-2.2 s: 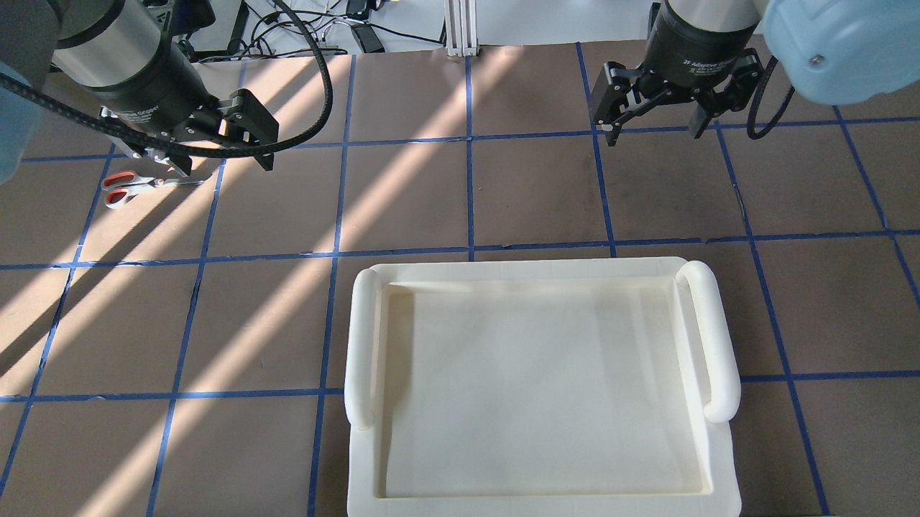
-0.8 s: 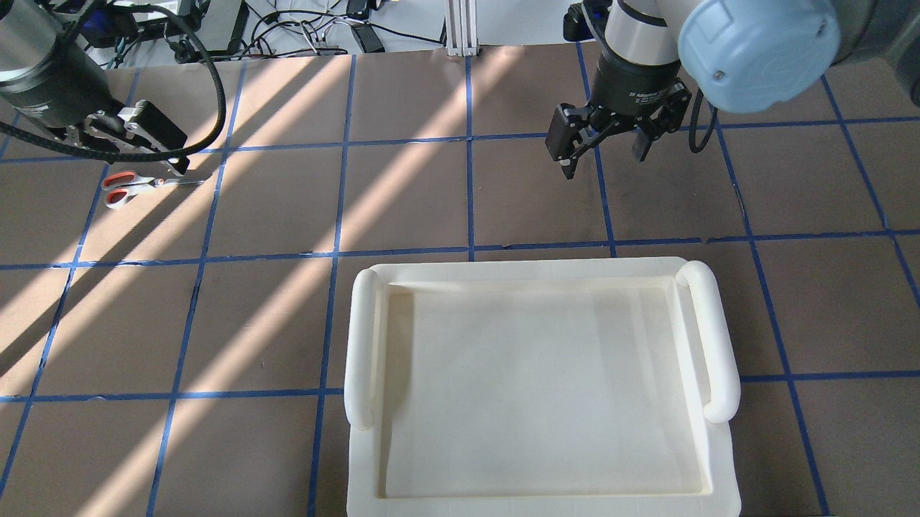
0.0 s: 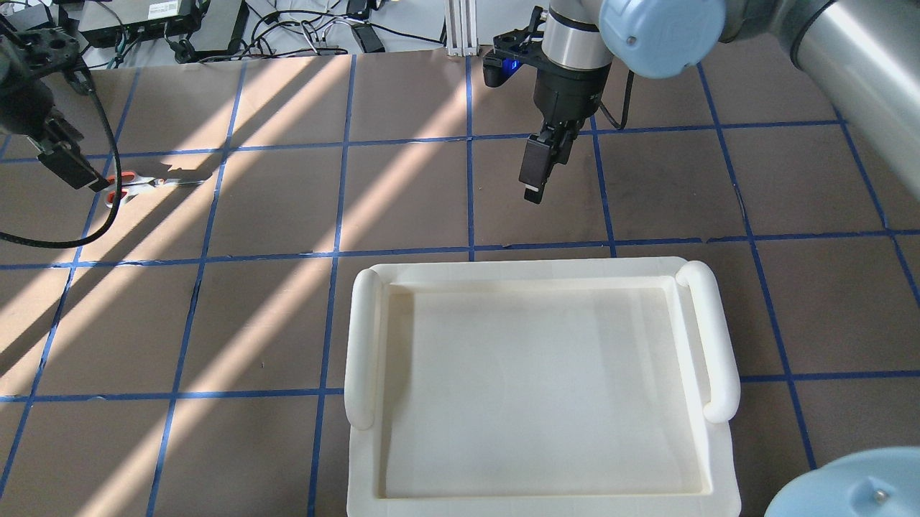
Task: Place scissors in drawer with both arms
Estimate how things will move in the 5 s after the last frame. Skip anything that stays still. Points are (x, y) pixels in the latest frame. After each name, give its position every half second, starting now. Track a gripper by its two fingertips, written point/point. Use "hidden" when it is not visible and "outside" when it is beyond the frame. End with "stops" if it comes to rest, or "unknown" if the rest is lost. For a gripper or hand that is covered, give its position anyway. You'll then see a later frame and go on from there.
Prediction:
orange-handled scissors: (145, 185) (145, 185) (145, 185) (145, 185) (145, 185) (145, 185) (145, 185) (143, 190) (140, 184) (144, 170) (162, 154)
wooden drawer with white handle: hidden hidden hidden hidden hidden hidden hidden (509, 299) (507, 286) (508, 268) (508, 258)
white plastic tray: (542, 389) (542, 389) (542, 389) (542, 389) (541, 383) (541, 381) (538, 371) (540, 374) (540, 372) (540, 376) (540, 379)
robot's left gripper: (81, 143)/(106, 185) (98, 149)/(102, 195) (118, 165)/(119, 207) (133, 167)/(131, 208) (144, 171)/(142, 210) (146, 172)/(144, 209) (152, 173)/(151, 209) (156, 180)/(155, 202) (157, 184)/(157, 189) (161, 173)/(160, 177) (181, 154)/(180, 158)
robot's right gripper: (533, 200)/(559, 164) (524, 252)/(526, 217) (496, 273)/(490, 237) (513, 283)/(503, 248) (516, 285)/(506, 252) (515, 283)/(506, 256) (510, 265)/(501, 239) (507, 236)/(499, 211) (503, 221)/(496, 195) (507, 202)/(499, 176) (506, 194)/(499, 168)

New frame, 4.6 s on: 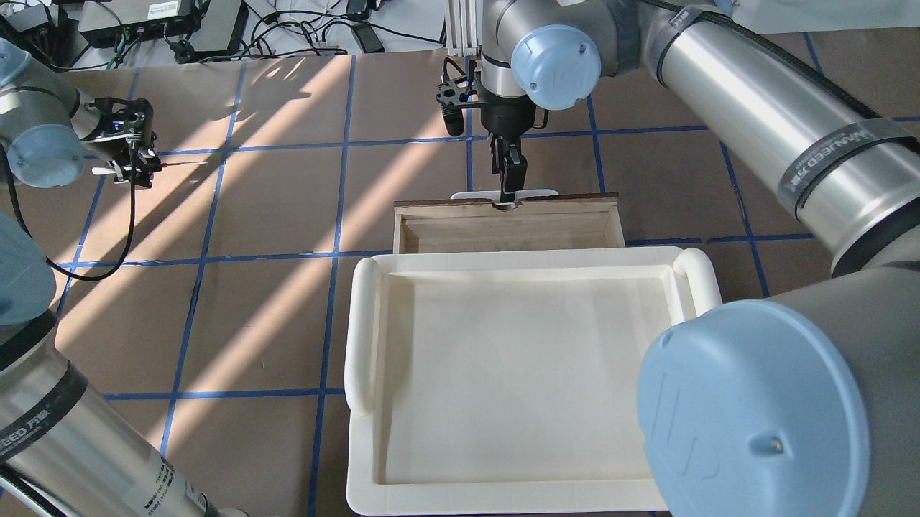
orange-handled scissors: (145, 167) (167, 150) (197, 136) (241, 128) (281, 127) (345, 139) (424, 175) (476, 213) (482, 227) (483, 238) (476, 254)
robot's left gripper: (165, 168)/(164, 172) (187, 151)/(187, 155) (216, 141)/(215, 145) (257, 134)/(257, 138) (296, 132)/(296, 136) (358, 144)/(358, 149) (430, 181)/(430, 186) (471, 216)/(471, 222) (480, 230)/(479, 235) (480, 237)/(480, 244) (475, 215)/(474, 252)
robot's right gripper: (507, 199)/(500, 173) (506, 193)/(499, 166) (505, 186)/(497, 160) (503, 170)/(498, 135) (540, 116)/(551, 67) (610, 117)/(656, 75) (650, 115)/(729, 99) (651, 135)/(736, 134) (624, 143)/(710, 145) (611, 147)/(696, 149) (611, 147)/(696, 149)

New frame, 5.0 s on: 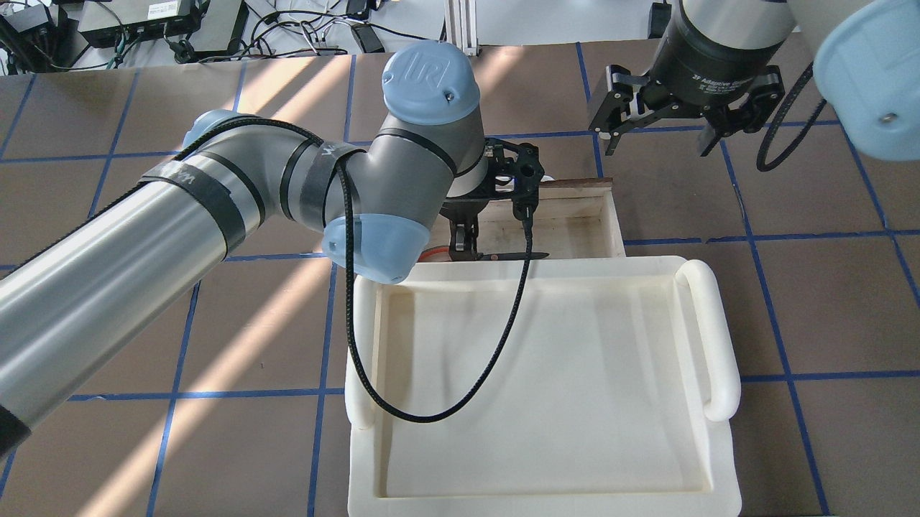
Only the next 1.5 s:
robot's left gripper: (474, 211)/(473, 253) (443, 174)/(465, 230) (340, 144)/(397, 174) (230, 143)/(300, 150)

